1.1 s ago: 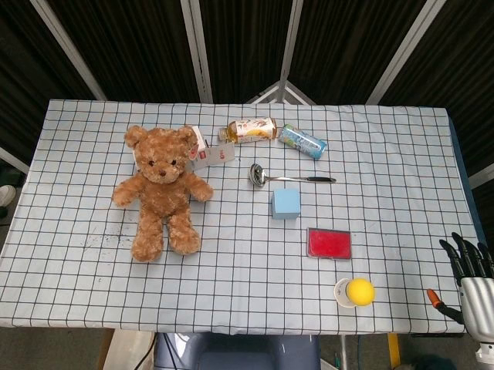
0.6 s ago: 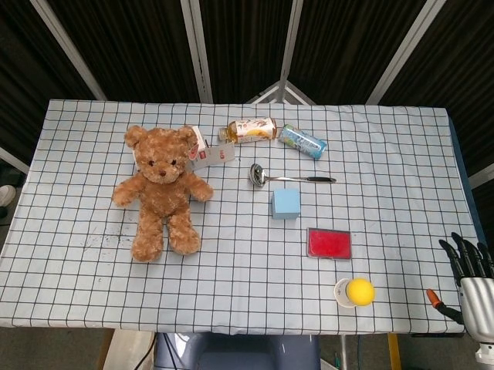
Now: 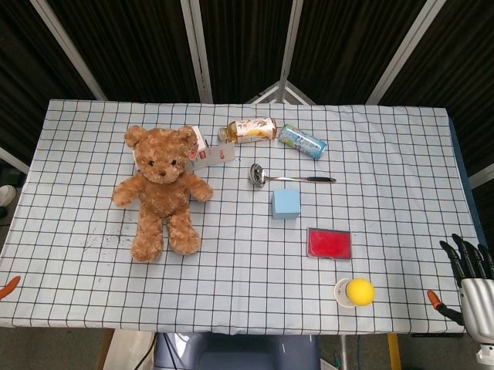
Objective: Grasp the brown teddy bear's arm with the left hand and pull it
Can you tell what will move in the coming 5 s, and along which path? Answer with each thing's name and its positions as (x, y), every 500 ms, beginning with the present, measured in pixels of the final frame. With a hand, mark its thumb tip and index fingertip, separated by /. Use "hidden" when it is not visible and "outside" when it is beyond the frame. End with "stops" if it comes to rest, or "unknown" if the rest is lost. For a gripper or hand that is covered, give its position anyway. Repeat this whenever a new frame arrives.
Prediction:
left robot hand: (19, 277)/(0, 244) (71, 249)/(57, 211) (94, 221)/(82, 192) (108, 203)/(98, 184) (120, 200)/(113, 185) (128, 199)/(119, 184) (132, 197)/(123, 185) (127, 195)/(120, 187) (124, 195)/(118, 188) (125, 195)/(119, 187) (123, 198)/(117, 190)

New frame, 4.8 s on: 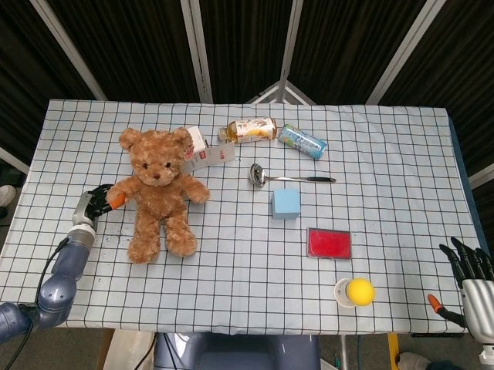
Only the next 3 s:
left robot hand: (124, 195)/(118, 187) (122, 200)/(116, 192) (125, 195)/(119, 188) (124, 197)/(118, 189) (123, 197)/(117, 189) (123, 203)/(115, 193) (121, 203)/(101, 186)

